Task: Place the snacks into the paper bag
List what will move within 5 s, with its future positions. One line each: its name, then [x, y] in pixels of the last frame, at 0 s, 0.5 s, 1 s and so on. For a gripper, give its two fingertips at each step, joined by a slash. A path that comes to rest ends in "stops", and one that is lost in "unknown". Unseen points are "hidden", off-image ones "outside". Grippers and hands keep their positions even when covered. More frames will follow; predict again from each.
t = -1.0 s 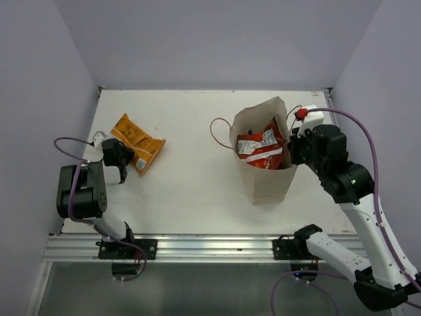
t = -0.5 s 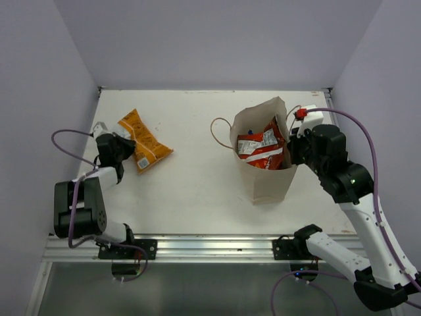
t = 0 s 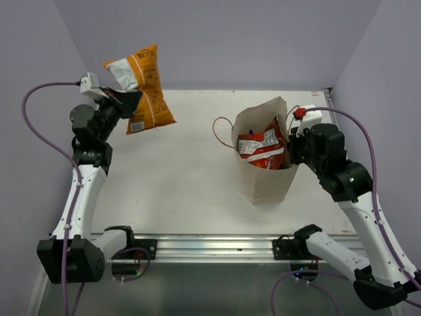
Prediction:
orange chip bag: [142, 91] [171, 61] [250, 97] [270, 104] [265, 121] [269, 136] [267, 137] [264, 138] stops
robot's left gripper: [140, 92]/[140, 92] [160, 67]/[160, 67] [241, 95]/[241, 95] [267, 101]/[267, 101] [259, 116]/[259, 116] [273, 140]/[273, 140] [263, 147]/[263, 147] [258, 152]/[258, 152] [259, 137]/[274, 150] [189, 74]/[220, 86] [208, 132]/[231, 142]

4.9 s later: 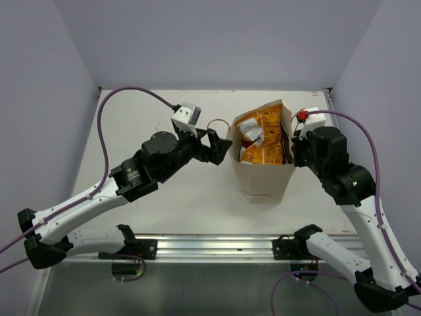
orange chip bag: [262, 137] [262, 137] [262, 137] [262, 136] [243, 127] [232, 129] [222, 131] [215, 130] [213, 133] stops
brown paper bag: [262, 152] [262, 152] [262, 152] [262, 151] [245, 148] [230, 149] [225, 150] [219, 151] [217, 151] stops
robot's left gripper: [207, 131]/[231, 141] [218, 143]/[239, 151] [222, 146]/[238, 152] [229, 143]/[229, 143] [227, 131]/[227, 131] [211, 128]/[211, 128] [201, 133]/[201, 133] [192, 136]/[192, 136] [176, 132]/[202, 136] [140, 104]/[171, 104] [71, 132]/[101, 119]
robot's right gripper: [293, 147]/[293, 147] [292, 147]/[293, 147] [292, 147]/[292, 147] [291, 147]/[291, 147] [271, 136]/[271, 136] [254, 142]/[254, 142] [250, 143]/[250, 143] [249, 143]/[250, 143] [241, 145]/[254, 139] [258, 126]/[276, 119] [314, 118]/[343, 123]

